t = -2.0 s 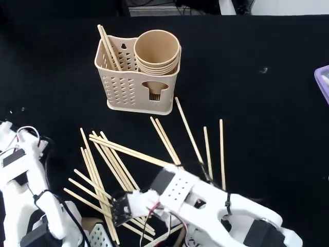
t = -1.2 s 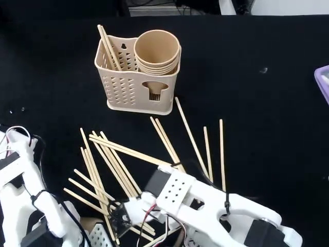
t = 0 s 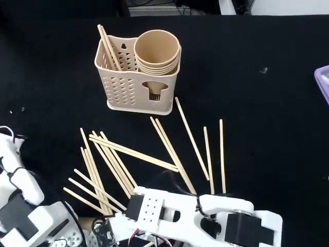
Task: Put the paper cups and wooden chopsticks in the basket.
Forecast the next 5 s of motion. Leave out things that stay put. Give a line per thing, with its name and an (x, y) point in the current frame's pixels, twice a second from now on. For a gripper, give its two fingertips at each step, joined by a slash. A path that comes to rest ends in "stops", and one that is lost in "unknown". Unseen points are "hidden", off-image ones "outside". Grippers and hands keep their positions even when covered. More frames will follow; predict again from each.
wooden chopstick: (108, 215) (108, 215) (108, 215) (108, 214) (105, 209) (100, 198) (96, 192) (93, 187) (88, 181) stops
wooden chopstick: (149, 244) hidden hidden (147, 243) (145, 235) (146, 217) (146, 205) (142, 196) (137, 186) (137, 187) hidden
wooden chopstick: (112, 207) (112, 207) (112, 207) (112, 207) (111, 207) (107, 206) stops
wooden chopstick: (172, 154) (172, 154) (172, 154) (172, 154) (169, 153) (163, 148) (159, 146) stops
right gripper: (141, 243)/(138, 233) (140, 244)/(136, 234) (140, 246)/(137, 238) (142, 245)/(140, 239) (138, 237)/(136, 228) (134, 220)/(132, 210) (130, 208)/(129, 199) (127, 198)/(127, 190) (126, 188)/(126, 180) (121, 189)/(121, 181) (114, 189)/(114, 182)

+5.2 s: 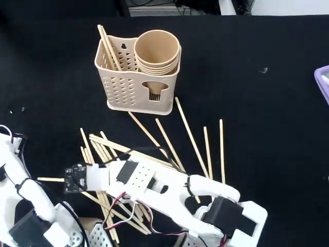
wooden chopstick: (88, 182) (87, 166) (87, 90) (81, 27) (78, 0) (88, 0) (94, 3) (91, 18) (90, 26) (91, 28) (86, 46)
wooden chopstick: hidden (131, 177) (130, 113) (125, 60) (110, 31) (99, 20) (106, 25) (110, 41) (112, 51) (114, 54) (113, 57)
wooden chopstick: (105, 207) (105, 207) (110, 201) (114, 198) stops
right gripper: (112, 188)/(112, 182) (106, 173)/(107, 168) (119, 112)/(122, 108) (117, 57)/(123, 53) (98, 19)/(104, 16) (86, 0)/(92, 0) (94, 5)/(100, 5) (102, 32)/(107, 29) (105, 44)/(111, 41) (106, 47)/(112, 43) (102, 54)/(107, 50)

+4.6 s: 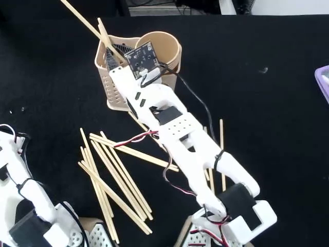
wooden chopstick: (91, 28) (85, 51) (79, 74) (88, 88) (92, 94) (92, 94) (92, 94) (93, 93) (93, 93) (93, 93) (82, 93)
wooden chopstick: (114, 55) (113, 58) (113, 60) (113, 64) stops
left gripper: (5, 167)/(16, 163) (5, 167)/(16, 163) (5, 167)/(16, 163) (5, 167)/(16, 163) (5, 167)/(16, 163) (13, 142)/(30, 134) (38, 119)/(59, 118) (58, 110)/(76, 109) (60, 109)/(77, 108) (69, 110)/(81, 109) (67, 111)/(71, 111)
right gripper: (106, 47)/(112, 44) (101, 55)/(106, 52) (96, 63)/(101, 60) (93, 68)/(97, 65) (93, 51)/(97, 48) (134, 63)/(148, 47) (200, 94)/(218, 92) (199, 124)/(216, 120) stops

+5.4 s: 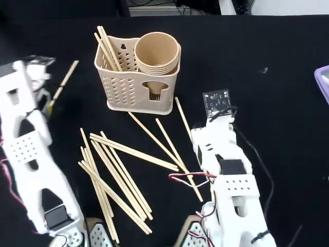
wooden chopstick: (59, 93) (47, 113) (36, 133) (25, 153) (22, 153) hidden (44, 23) (69, 27) (98, 36) (105, 48) (111, 60)
left gripper: (46, 112)/(50, 112) (40, 124)/(44, 123) (33, 135)/(38, 134) (27, 146)/(32, 146) (25, 144)/(30, 143) outside (29, 6)/(36, 4) (53, 3)/(59, 2) (77, 7)/(84, 6) (77, 24)/(88, 22) (77, 40)/(92, 37)
right gripper: (197, 125)/(214, 121) (195, 126)/(212, 122) (193, 127)/(210, 124) (191, 129)/(208, 125) stops

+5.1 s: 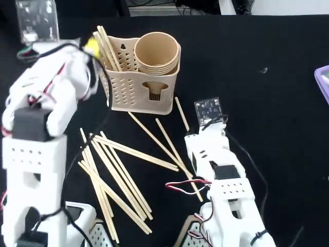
wooden chopstick: (113, 62) (113, 61) (120, 81) stops
wooden chopstick: (113, 64) (119, 81) stops
wooden chopstick: (114, 198) (114, 198) (114, 198) (114, 198) (112, 192) (113, 191) (113, 193) (105, 192) (90, 179) (82, 170) (82, 170)
wooden chopstick: (117, 197) (117, 197) (117, 197) (117, 197) (115, 190) (115, 189) (116, 192) (109, 193) (97, 190) (96, 196) (105, 195)
wooden chopstick: (97, 172) (97, 172) (97, 172) (97, 172) (97, 172) (97, 172) (98, 172) (97, 170) (84, 154) (75, 145) (76, 145)
wooden chopstick: (98, 193) (98, 193) (98, 193) (98, 193) (98, 193) (97, 192) (100, 194) (100, 193) (89, 184) (83, 179) (84, 179)
wooden chopstick: (102, 196) (102, 196) (102, 196) (102, 196) (102, 195) (102, 195) (104, 195) (104, 195) (94, 183) (87, 175) (87, 175)
left gripper: (77, 44)/(93, 40) (62, 144)/(80, 143) (80, 158)/(98, 157) (77, 161)/(94, 158) (79, 156)/(93, 154) (80, 150)/(89, 148) (87, 158)/(101, 156) (91, 158)/(100, 156) (80, 151)/(87, 150) (71, 151)/(82, 148) (68, 148)/(83, 144)

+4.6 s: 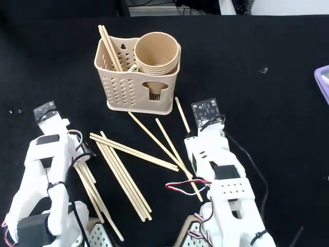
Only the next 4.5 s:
wooden chopstick: (82, 170) (82, 170) (82, 170) (76, 169) (77, 157) (78, 157) (77, 155) (77, 153) (77, 155) (77, 157)
wooden chopstick: (97, 198) (107, 195) stops
wooden chopstick: (76, 145) (76, 145) (76, 145) (71, 142) (75, 128) (76, 128) (72, 129) (69, 130) stops
wooden chopstick: (83, 179) (84, 179) (84, 179) (80, 174) (80, 158) (80, 158) (79, 155) (78, 153) (77, 154) (77, 156)
wooden chopstick: (87, 175) (87, 175) (87, 175) (82, 174) (89, 160) stops
left gripper: (71, 152)/(83, 148) (68, 147)/(83, 143) (71, 153)/(85, 149) (69, 150)/(77, 148) (72, 142)/(81, 139) (73, 146)/(80, 143) (73, 146)/(78, 143) stops

